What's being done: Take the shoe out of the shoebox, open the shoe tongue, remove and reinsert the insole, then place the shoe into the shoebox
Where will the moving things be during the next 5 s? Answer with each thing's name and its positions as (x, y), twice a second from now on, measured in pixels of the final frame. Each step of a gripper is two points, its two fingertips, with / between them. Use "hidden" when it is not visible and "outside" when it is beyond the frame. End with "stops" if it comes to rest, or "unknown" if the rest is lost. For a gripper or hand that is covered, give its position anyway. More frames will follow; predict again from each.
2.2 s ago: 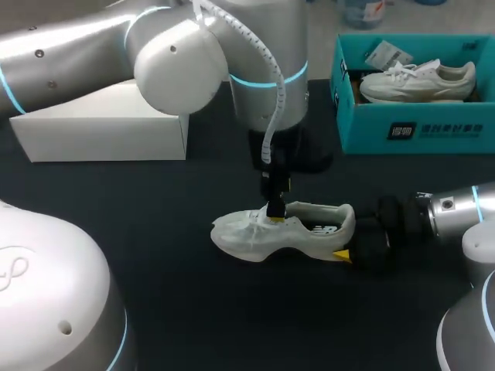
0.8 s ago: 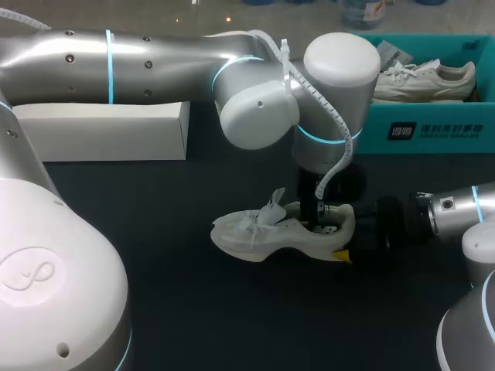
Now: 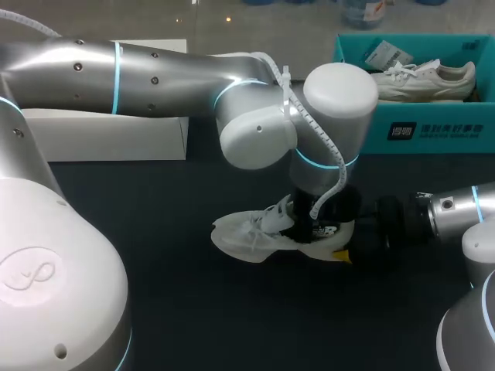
blue and black insole: (288, 233) (288, 233) (288, 232) (289, 231) (289, 231) (289, 231) (289, 230) (293, 228) (301, 218) (320, 209) (347, 196)
robot's left gripper: (302, 232)/(302, 242) (303, 230)/(302, 244) (299, 237)/(299, 239) (301, 229)/(301, 230) (304, 219)/(304, 221) (309, 216)/(308, 237) (315, 211)/(315, 230) (318, 218)/(318, 222) (322, 204)/(322, 206) (333, 200)/(333, 202) (379, 191)/(379, 193)

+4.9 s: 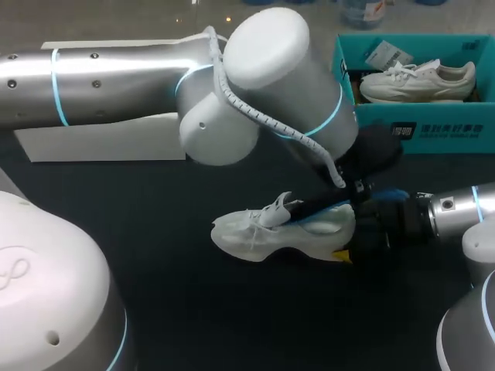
blue and black insole: (338, 206) (384, 157) (355, 130) (340, 108) (303, 66) (277, 58) stops
robot's left gripper: (366, 197)/(366, 199) (410, 127)/(411, 129) (377, 93)/(378, 95) (369, 69)/(369, 70) (314, 24)/(314, 24) (274, 4)/(274, 4) stops
robot's right gripper: (334, 254)/(334, 224) (334, 254)/(334, 224) (334, 254)/(334, 224) (334, 254)/(334, 224) (334, 254)/(334, 224) (334, 254)/(334, 224) (334, 254)/(334, 224) (346, 257)/(345, 223) (362, 242)/(359, 207) (357, 225)/(353, 191) (361, 228)/(358, 192)

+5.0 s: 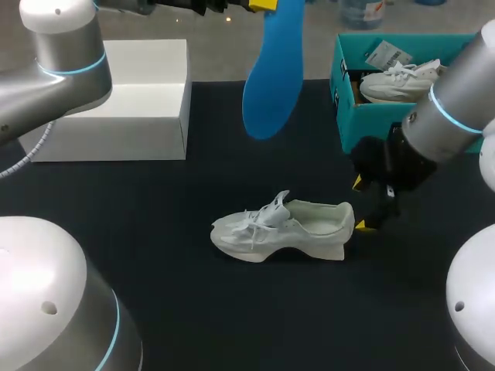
white sneaker: (282, 230) (282, 230) (282, 230) (282, 230) (283, 230) (288, 227) (293, 224) (301, 217) (309, 207) (312, 215) (320, 212)
robot's right gripper: (361, 228)/(358, 192) (362, 228)/(359, 192) (352, 219)/(350, 184) (323, 216)/(324, 183) (322, 223)/(324, 191) (319, 220)/(320, 204) (325, 212)/(325, 210) (343, 187)/(343, 185) (346, 182)/(346, 181) (354, 198)/(354, 196) (362, 218)/(364, 217)

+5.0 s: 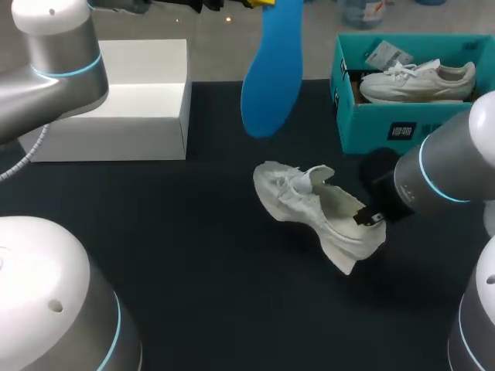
white sneaker: (320, 212) (326, 201) (331, 202) (331, 224) (326, 237) stops
robot's right gripper: (362, 218)/(364, 217) (366, 218)/(368, 218) (365, 228)/(367, 228) (362, 250)/(364, 251) (353, 267)/(355, 268) (339, 243)/(367, 249) (348, 224)/(391, 234) (351, 224)/(393, 234) (339, 193)/(376, 219) (344, 162)/(369, 199) (340, 137)/(348, 180)

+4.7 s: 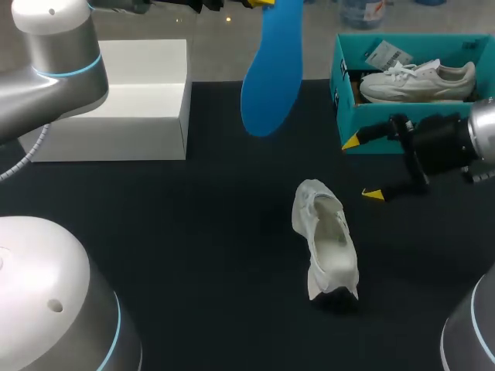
blue and black insole: (275, 56) (275, 56) (275, 56) (275, 56) (275, 56) (275, 56) (275, 56) (275, 56) (272, 64) (263, 86) (256, 103)
robot's left gripper: outside outside outside outside outside outside outside outside outside (272, 2)/(271, 2) (250, 87)/(250, 88)
robot's right gripper: (344, 150)/(363, 190) (337, 133)/(338, 177) (356, 141)/(338, 182) (342, 143)/(331, 186) (326, 127)/(319, 170) (331, 131)/(324, 174) (335, 130)/(328, 174) (350, 107)/(347, 150) (322, 110)/(321, 153) (313, 110)/(312, 153) (313, 110)/(312, 153)

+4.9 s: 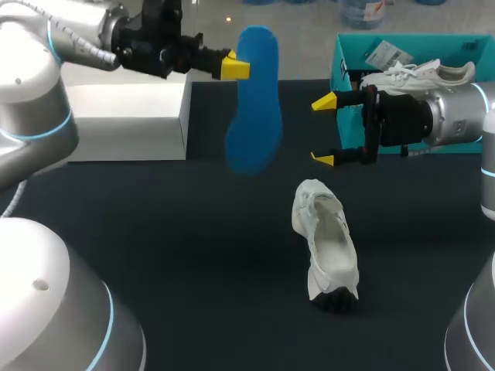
blue and black insole: (255, 103) (257, 104) (259, 104) (259, 111) (259, 134) (276, 141) (303, 139) (311, 139) (308, 140) (308, 150) (308, 150)
robot's left gripper: (249, 71)/(249, 72) (249, 99)/(248, 101) (251, 92)/(250, 94) (246, 100)/(245, 102) (244, 129)/(243, 131) (260, 137)/(259, 139) (303, 137)/(302, 139) (300, 133)/(299, 136) (292, 129)/(287, 145) (246, 73)/(221, 122) (262, 71)/(221, 110)
robot's right gripper: (313, 110)/(312, 153) (313, 110)/(312, 153) (313, 110)/(312, 153) (313, 110)/(312, 153) (313, 110)/(312, 153) (313, 110)/(312, 153) (313, 113)/(312, 151) (313, 129)/(312, 135) stops

